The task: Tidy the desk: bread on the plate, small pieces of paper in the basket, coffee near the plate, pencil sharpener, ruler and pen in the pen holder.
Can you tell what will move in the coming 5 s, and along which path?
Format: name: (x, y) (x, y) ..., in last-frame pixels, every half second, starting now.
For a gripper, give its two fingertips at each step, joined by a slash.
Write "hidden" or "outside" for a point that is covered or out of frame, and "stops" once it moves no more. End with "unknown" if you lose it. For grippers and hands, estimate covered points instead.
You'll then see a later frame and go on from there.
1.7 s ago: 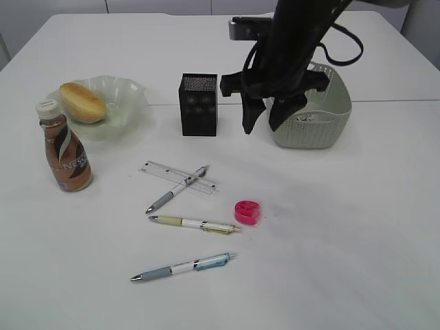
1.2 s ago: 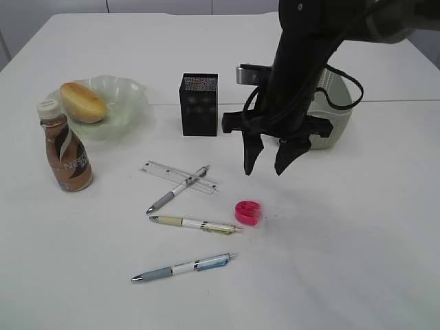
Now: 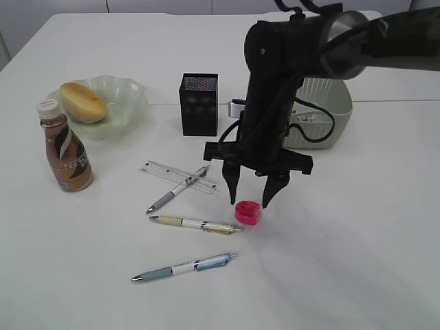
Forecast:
robot's right gripper: (232, 201)/(259, 204) (237, 205)/(265, 207) (234, 201)/(261, 204) (234, 215)/(264, 217) (228, 208)/(257, 211) (229, 207)/(258, 210) (230, 208)/(259, 211) (229, 212)/(258, 215) (230, 212)/(259, 216) (231, 213)/(261, 216) (233, 213)/(262, 215)

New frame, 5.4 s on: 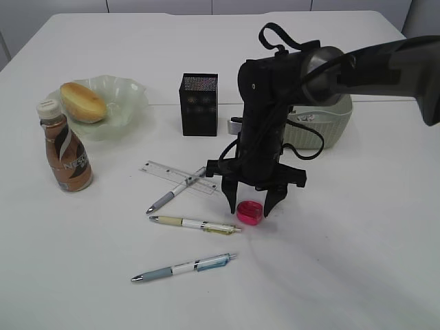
pink pencil sharpener: (250, 212) (250, 212) (248, 212) (249, 213) (243, 195) (224, 134) (224, 87) hidden hidden hidden hidden
robot's right gripper: (232, 211)/(261, 213) (231, 216)/(259, 219) (231, 214)/(255, 217) (233, 217)/(255, 216) (231, 205)/(252, 200) (205, 150)/(226, 147) (206, 84)/(225, 77) (200, 31)/(220, 25) (190, 55)/(208, 50) (189, 65)/(206, 61) (188, 67)/(206, 63)

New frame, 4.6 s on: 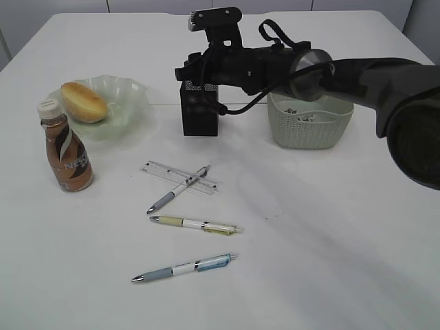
robot's right gripper: (189, 67)/(206, 63) (189, 67)/(206, 64) (188, 70)/(206, 66) (189, 72)/(208, 68) (187, 72)/(208, 67) (187, 66)/(208, 62) (190, 70)/(212, 64) (214, 86)/(236, 76) (193, 86)/(214, 78) (169, 132)/(186, 117) (174, 130)/(194, 115)

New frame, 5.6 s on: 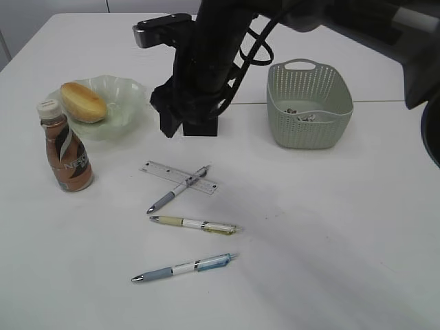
robot's right gripper: (167, 131)/(194, 116) (180, 128)/(203, 112) (183, 150)/(203, 134) (179, 171)/(196, 154) (171, 176)/(189, 159) (168, 181)/(185, 163) (162, 179)/(180, 161) (162, 186)/(179, 168) (161, 186)/(178, 168) (164, 185)/(180, 166) (167, 184)/(179, 169)

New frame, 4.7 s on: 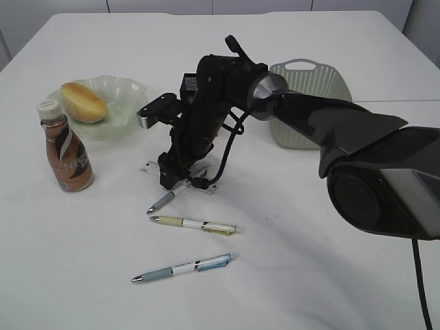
clear plastic ruler: (179, 177) (179, 177) (179, 177) (178, 168) (181, 153) (185, 133) (185, 98) (184, 67) hidden hidden hidden
robot's right gripper: (164, 185)/(181, 167) (170, 183)/(178, 173) (171, 184)/(178, 175) (170, 179)/(178, 171) (166, 160)/(175, 152) (177, 136)/(188, 129) (172, 99)/(185, 94) (167, 46)/(182, 40) outside outside outside

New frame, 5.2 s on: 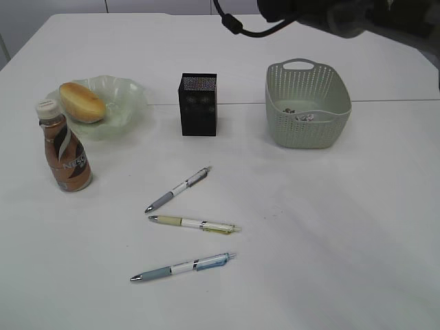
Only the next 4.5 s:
clear plastic ruler: hidden hidden (217, 26) (205, 45) (201, 47) (200, 45) (198, 44) (197, 43) hidden (208, 92)
robot's right gripper: outside outside (207, 13)/(221, 12) (197, 31)/(211, 30) (193, 35)/(206, 34) (192, 41)/(205, 40) (191, 46)/(204, 44) (188, 53)/(203, 50) (187, 55)/(204, 52) (195, 38)/(213, 36)

